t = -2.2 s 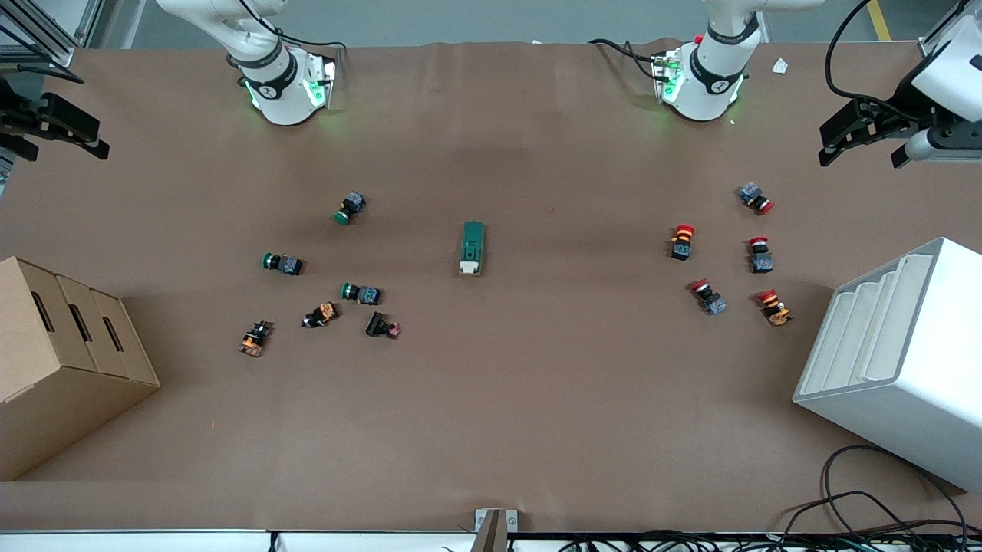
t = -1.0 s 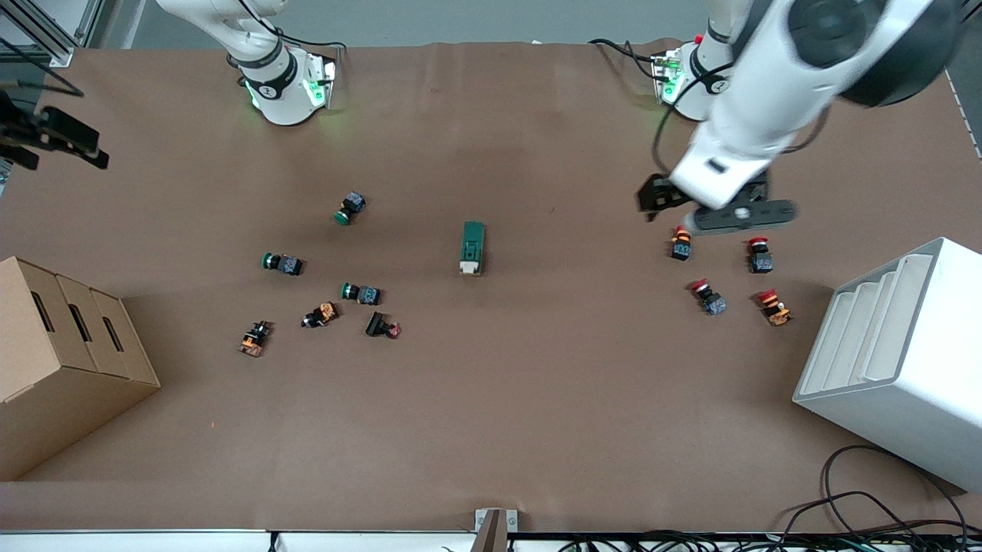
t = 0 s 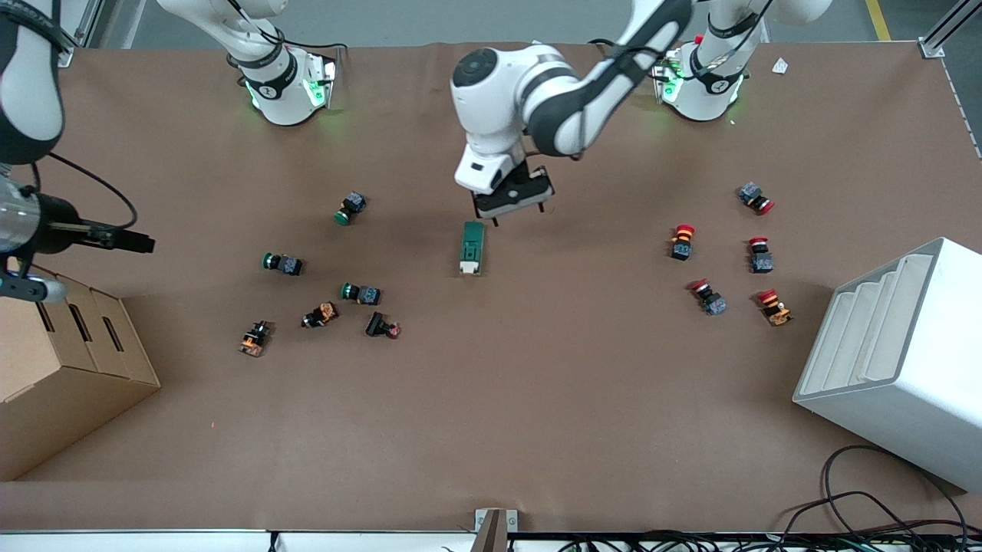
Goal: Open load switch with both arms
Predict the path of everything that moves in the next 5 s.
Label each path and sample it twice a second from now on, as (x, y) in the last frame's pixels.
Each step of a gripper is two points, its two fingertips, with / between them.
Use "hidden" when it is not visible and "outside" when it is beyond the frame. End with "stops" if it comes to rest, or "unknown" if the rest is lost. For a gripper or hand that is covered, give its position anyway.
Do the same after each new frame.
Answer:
robot's left gripper: (497, 222)/(539, 209) (465, 207)/(503, 195) (456, 201)/(492, 193) (454, 214)/(491, 214) (458, 224)/(494, 226) stops
robot's right gripper: (102, 234)/(154, 244) (203, 239)/(248, 262) (287, 248)/(324, 279) (385, 256)/(410, 291) (436, 243)/(456, 278) (446, 238)/(463, 274) (455, 234)/(470, 269) (452, 210)/(469, 245) (453, 193)/(472, 228) stops

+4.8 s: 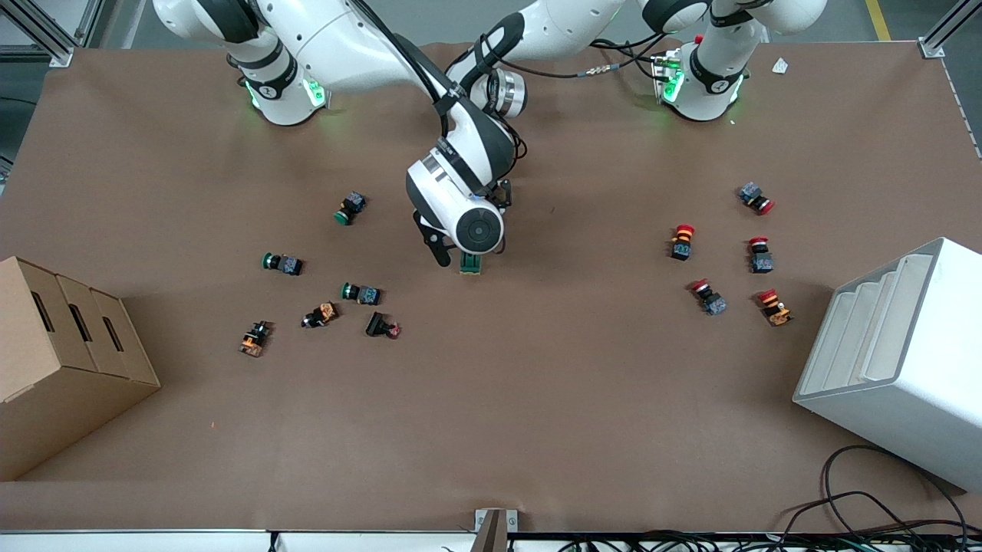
robot's left gripper: (460, 223)/(496, 225) (460, 223)/(496, 224) (460, 223)/(496, 224) (460, 222)/(496, 223) (459, 218)/(495, 220) (458, 210)/(494, 211) (454, 195)/(491, 191) (446, 179)/(485, 169) (464, 214)/(506, 196) (521, 271)/(566, 244) (622, 307)/(672, 280)
robot's right gripper: (456, 189)/(474, 224) (454, 191)/(472, 226) (389, 223)/(419, 255) (249, 265)/(295, 285) (143, 279)/(197, 285) (87, 279)/(143, 284) (82, 274)/(139, 278) (90, 262)/(148, 264) (65, 239)/(127, 243) (51, 207)/(114, 212) (23, 172)/(89, 178)

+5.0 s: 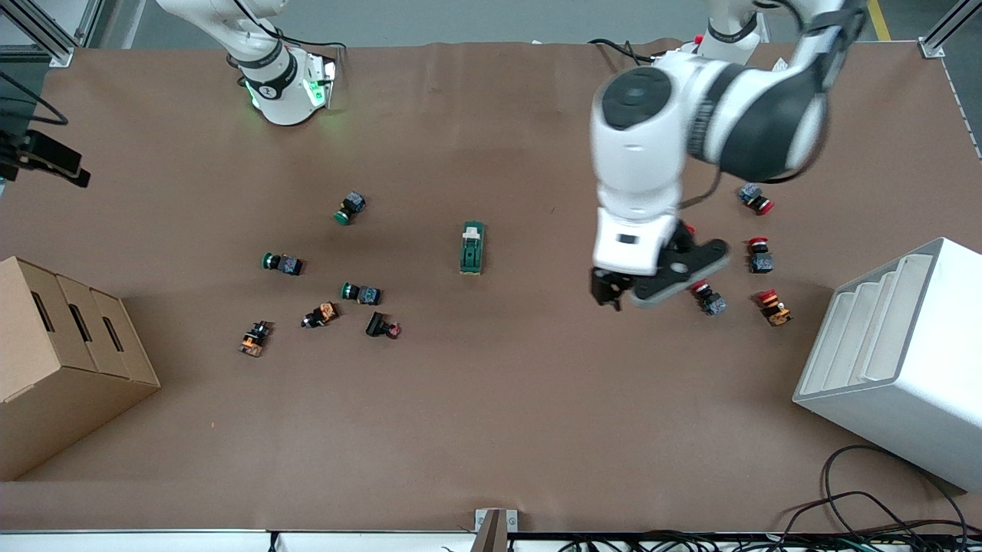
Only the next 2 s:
robot's left gripper: (617, 306)/(667, 279) (700, 288)/(759, 272) (782, 227)/(847, 220) (806, 183)/(873, 181) (804, 169)/(870, 170)
robot's right gripper: (25, 175)/(91, 180) (30, 167)/(96, 172) (36, 158)/(101, 163) (43, 161)/(106, 165) (45, 164)/(108, 164)

